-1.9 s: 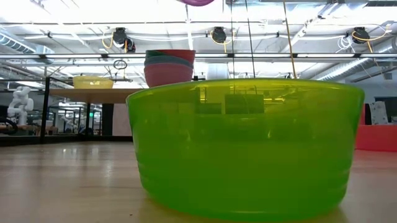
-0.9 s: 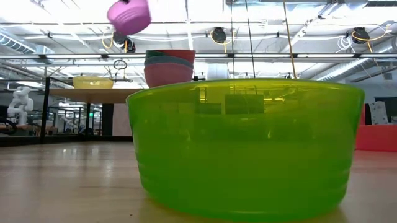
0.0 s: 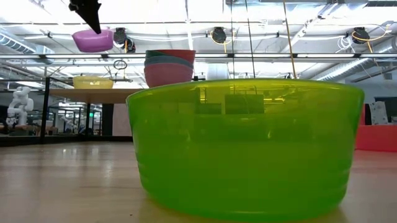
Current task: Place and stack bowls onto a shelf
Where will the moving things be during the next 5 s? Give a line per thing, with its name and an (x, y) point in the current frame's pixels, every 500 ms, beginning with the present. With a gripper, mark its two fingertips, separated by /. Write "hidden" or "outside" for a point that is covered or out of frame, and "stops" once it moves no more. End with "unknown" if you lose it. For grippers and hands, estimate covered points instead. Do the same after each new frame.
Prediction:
purple translucent bowl: (93, 41) (95, 64) (95, 81) stops
robot's left gripper: (100, 34)/(100, 34) (106, 60)/(106, 60) (103, 78)/(103, 78) (112, 64)/(113, 63) (124, 21)/(124, 18) outside (131, 10)/(129, 5) (134, 31)/(133, 25) (161, 18)/(161, 11) (156, 56)/(158, 40) (182, 87)/(188, 74)
robot's right gripper: outside outside outside outside outside (289, 21)/(282, 34) (290, 21)/(282, 35) stops

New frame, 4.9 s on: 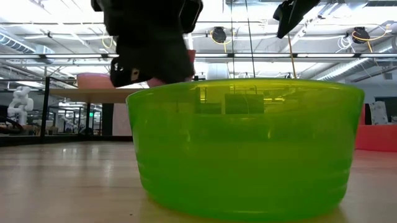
green translucent bowl: (244, 147) (244, 147) (254, 147) (263, 147) (266, 147) (262, 147) (289, 145) (307, 144) (309, 145) (274, 76) (246, 57)
robot's left gripper: (182, 86)/(187, 74) (178, 84)/(184, 72) (177, 86)/(183, 73) (177, 113)/(182, 102) (178, 117)/(183, 106) (184, 114)/(189, 104) (201, 130)/(208, 119) (209, 126)/(216, 114) (211, 133)/(218, 121) (228, 134)/(229, 132) (210, 114)/(210, 113)

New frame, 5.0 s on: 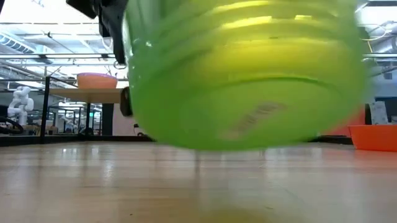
green translucent bowl: (246, 57) (177, 19) (110, 11) (100, 29) (97, 43) (97, 57) (96, 62) (97, 68) (98, 69) (98, 69) (98, 76)
robot's left gripper: (210, 114)/(210, 113) (165, 25)/(165, 25) (108, 25)/(108, 25) (92, 32)/(92, 32) (87, 39)/(87, 39) (87, 54)/(88, 54) (83, 58)/(84, 58) (81, 58)/(84, 58) (92, 56)/(95, 55) (95, 59)/(98, 59) (103, 71)/(104, 71)
robot's right gripper: (286, 19)/(274, 30) (287, 19)/(274, 30) (280, 16)/(268, 26) (266, 6)/(256, 18) (265, 6)/(256, 18) (265, 6)/(256, 18) (265, 5)/(256, 18) (265, 5)/(256, 18) (265, 5)/(256, 18) (269, 9)/(261, 22) (266, 7)/(258, 20)

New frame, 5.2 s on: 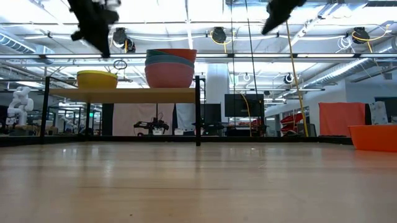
orange translucent bowl: (381, 138) (381, 138) (381, 138) (382, 138) (384, 138) (383, 138) (383, 138) (383, 138) (382, 138) (382, 138) (366, 135)
robot's left gripper: (109, 58)/(109, 58) (105, 2)/(105, 2) outside stops
robot's right gripper: (270, 19)/(264, 29) (326, 54)/(327, 59) (388, 109)/(388, 107) (361, 113)/(361, 115) (361, 127)/(364, 130) (348, 125)/(355, 130) (323, 107)/(330, 110) (356, 107)/(363, 106) (364, 117)/(372, 116) (360, 132)/(368, 132) (364, 139)/(365, 139)

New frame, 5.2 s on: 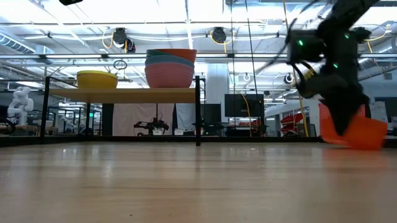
orange translucent bowl: (354, 133) (273, 61) (260, 43) (248, 26) (235, 9) hidden hidden hidden hidden hidden hidden
robot's right gripper: (342, 131)/(342, 131) (265, 55)/(265, 55) (229, 13)/(229, 13) outside outside outside outside outside outside outside outside

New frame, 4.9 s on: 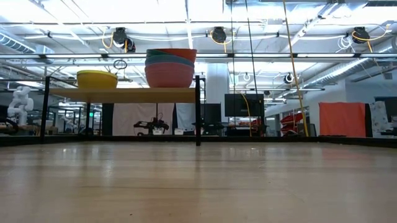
orange translucent bowl: hidden hidden hidden hidden hidden hidden hidden hidden (95, 2) (87, 9) (75, 21)
robot's left gripper: outside outside outside outside outside outside outside outside outside (91, 5)/(91, 5) (87, 16)/(87, 16)

